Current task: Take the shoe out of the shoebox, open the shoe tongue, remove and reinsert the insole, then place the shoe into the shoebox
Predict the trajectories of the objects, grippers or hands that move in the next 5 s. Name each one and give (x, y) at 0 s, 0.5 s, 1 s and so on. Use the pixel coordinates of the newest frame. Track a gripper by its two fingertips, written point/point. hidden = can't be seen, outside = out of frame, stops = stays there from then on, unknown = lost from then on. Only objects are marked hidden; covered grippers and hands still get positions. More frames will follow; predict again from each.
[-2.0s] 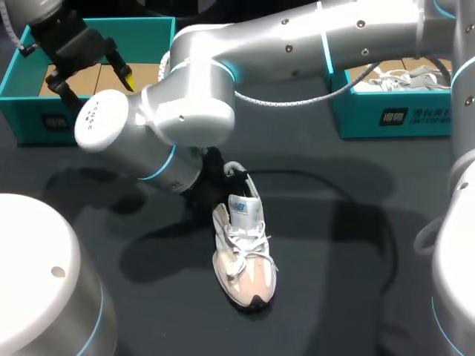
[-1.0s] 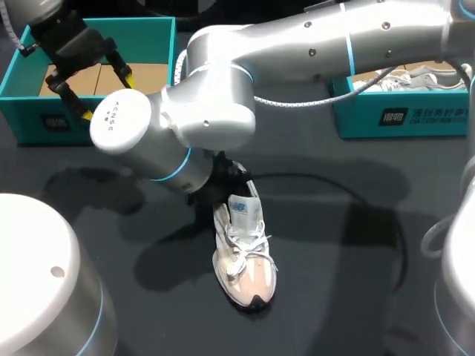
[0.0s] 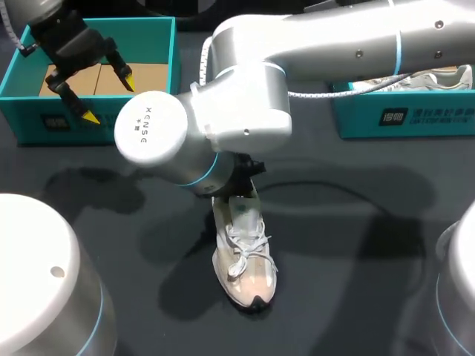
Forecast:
robot's right gripper: (245, 192)/(246, 192) (247, 198)/(247, 198) (241, 203)/(241, 203) (238, 191)/(238, 191) (238, 198)/(238, 198) (246, 209)/(246, 209) (243, 211)/(243, 211) (238, 208)/(238, 208) (241, 202)/(241, 202) (240, 203)/(240, 203) (235, 206)/(240, 206)

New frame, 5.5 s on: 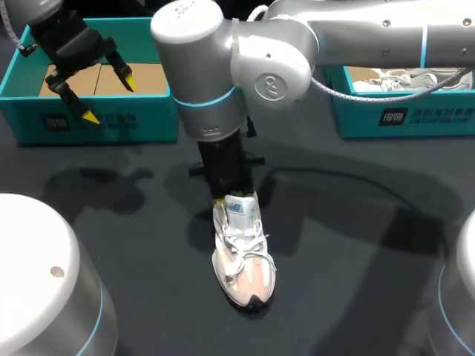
robot's right gripper: (226, 206)/(243, 203) (216, 208)/(256, 203) (216, 208)/(254, 201) (222, 206)/(250, 201) (222, 204)/(248, 198) (228, 209)/(247, 205) (224, 210)/(249, 204) (216, 212)/(252, 203) (219, 213)/(253, 205) (222, 216)/(258, 207) (221, 218)/(257, 211)

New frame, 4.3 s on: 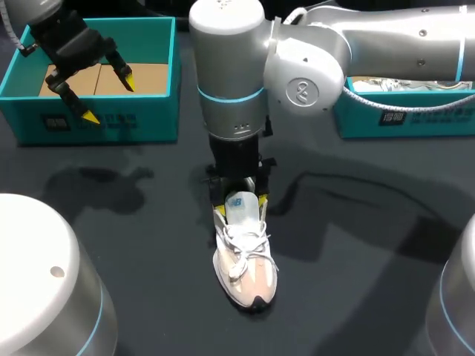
robot's right gripper: (224, 214)/(254, 206) (223, 217)/(258, 209) (222, 218)/(257, 211) (228, 226)/(262, 221) (240, 240)/(261, 238) (232, 223)/(249, 219) (231, 213)/(243, 210) (236, 208)/(248, 205) (237, 207)/(249, 203) (229, 187)/(244, 176) (220, 193)/(236, 160)

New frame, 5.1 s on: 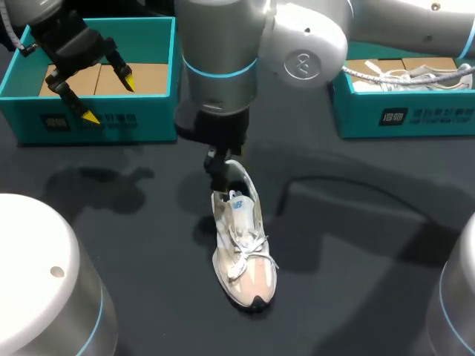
white and peach sneaker: (243, 240) (243, 240) (243, 240) (243, 240) (244, 239) (243, 230) (253, 194) (283, 167) (313, 140) (338, 120) (374, 75)
robot's right gripper: (222, 194)/(234, 160) (232, 180)/(225, 146) (230, 183)/(222, 151) (236, 188)/(228, 157) (235, 187)/(231, 170) (233, 180)/(233, 176) (252, 147)/(252, 142) (261, 138)/(262, 134) (311, 89)/(311, 85) (347, 60)/(347, 55) (381, 26)/(382, 21)

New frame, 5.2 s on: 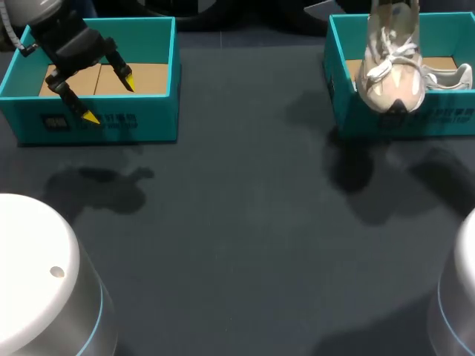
white and peach sneaker: (391, 51) (415, 38) (456, 16) (456, 11) (444, 10) (429, 2) (424, 1) (420, 1) (413, 18) (410, 21) (407, 32)
robot's right gripper: outside outside outside outside outside outside outside outside (474, 8)/outside (473, 15)/outside (467, 27)/(472, 26)

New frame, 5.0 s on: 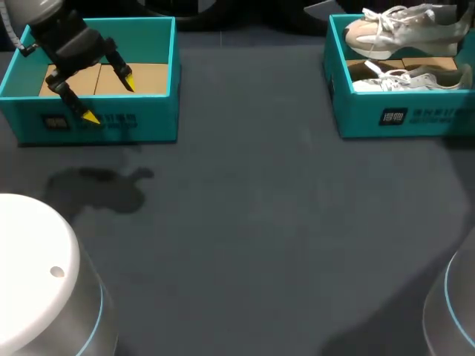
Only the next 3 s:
white and peach sneaker: (407, 32) (405, 41) (402, 50) (404, 54) (403, 56) stops
robot's right gripper: (467, 27)/(472, 26) (464, 37)/(470, 36) (457, 42)/(462, 41) (457, 47)/(462, 46) (454, 53)/(459, 52) (450, 52)/(464, 49) (440, 44)/(467, 41)

